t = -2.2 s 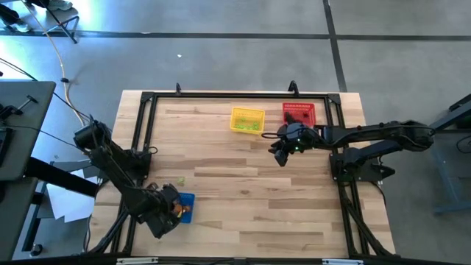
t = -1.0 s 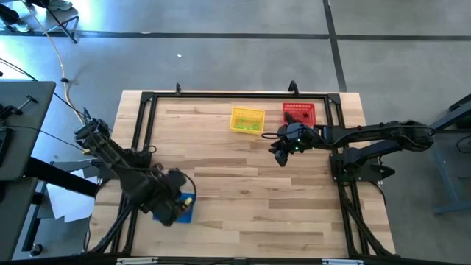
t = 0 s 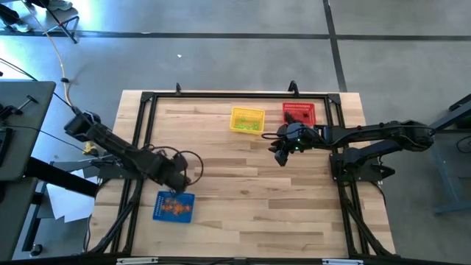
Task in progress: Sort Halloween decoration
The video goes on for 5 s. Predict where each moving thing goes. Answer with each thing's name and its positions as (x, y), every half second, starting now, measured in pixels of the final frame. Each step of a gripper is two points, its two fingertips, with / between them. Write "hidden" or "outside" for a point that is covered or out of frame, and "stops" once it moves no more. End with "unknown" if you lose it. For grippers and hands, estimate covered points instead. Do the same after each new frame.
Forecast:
small green Halloween decoration: hidden hidden hidden hidden hidden hidden hidden (229, 153) (237, 145) (239, 144) (241, 134)
robot's left gripper: (174, 171)/(176, 175) (178, 177)/(179, 180) (179, 176)/(182, 181) (176, 180)/(178, 186) (179, 181)/(180, 183) (191, 179)/(191, 179) (208, 168)/(208, 168) (231, 153)/(231, 153) (236, 143)/(236, 143) (241, 144)/(241, 144) (241, 139)/(241, 139)
robot's right gripper: (268, 149)/(271, 145) (268, 149)/(270, 145) (268, 149)/(270, 145) (268, 149)/(270, 145) (268, 149)/(270, 145) (268, 149)/(270, 144) (266, 148)/(268, 143) (257, 141)/(259, 137) (244, 147)/(244, 142) (235, 146)/(236, 140) (236, 141)/(237, 135)

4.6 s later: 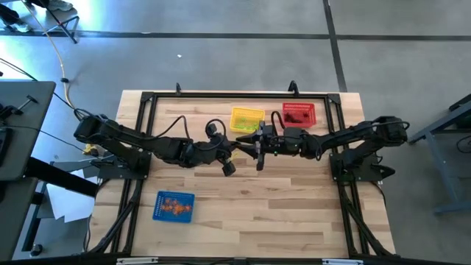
small green Halloween decoration: (239, 144) (241, 132) (243, 120) hidden hidden hidden hidden hidden hidden (255, 126) (255, 126)
robot's left gripper: (241, 144)/(241, 144) (241, 136)/(241, 136) (243, 121)/(243, 121) (243, 118)/(243, 118) (240, 121)/(240, 121) (237, 131)/(237, 131) (228, 129)/(231, 134) (225, 129)/(229, 135) (214, 133)/(217, 139) (189, 138)/(192, 144) (177, 142)/(180, 148)
robot's right gripper: (235, 145)/(236, 139) (236, 138)/(237, 133) (240, 118)/(240, 118) (249, 106)/(249, 106) (254, 111)/(254, 111) (252, 120)/(252, 120) (250, 123)/(250, 123) (248, 123)/(251, 121) (250, 120)/(253, 116) (273, 129)/(275, 124) (280, 153)/(281, 147)

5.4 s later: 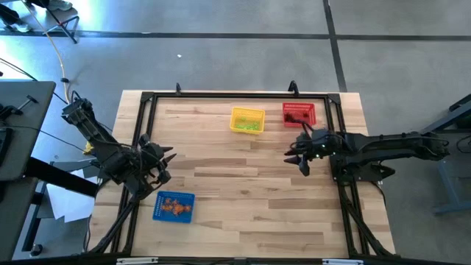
robot's left gripper: (174, 148)/(176, 153) (173, 156)/(175, 161) (175, 159)/(177, 164) (175, 159)/(177, 164) (176, 160)/(178, 165) (177, 161)/(179, 167) (180, 167)/(181, 173) (183, 199)/(180, 205) (176, 223)/(172, 229) (174, 217)/(169, 223) (164, 211)/(158, 216)
robot's right gripper: (284, 161)/(284, 155) (287, 160)/(287, 155) (289, 155)/(288, 150) (292, 146)/(291, 141) (292, 148)/(291, 143) (297, 149)/(296, 144) stops

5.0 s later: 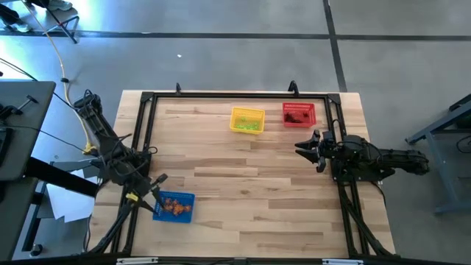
robot's left gripper: (164, 211)/(158, 216) (166, 203)/(161, 207) (164, 200)/(159, 204) (158, 205)/(153, 208) (159, 203)/(153, 207) (162, 201)/(156, 204) stops

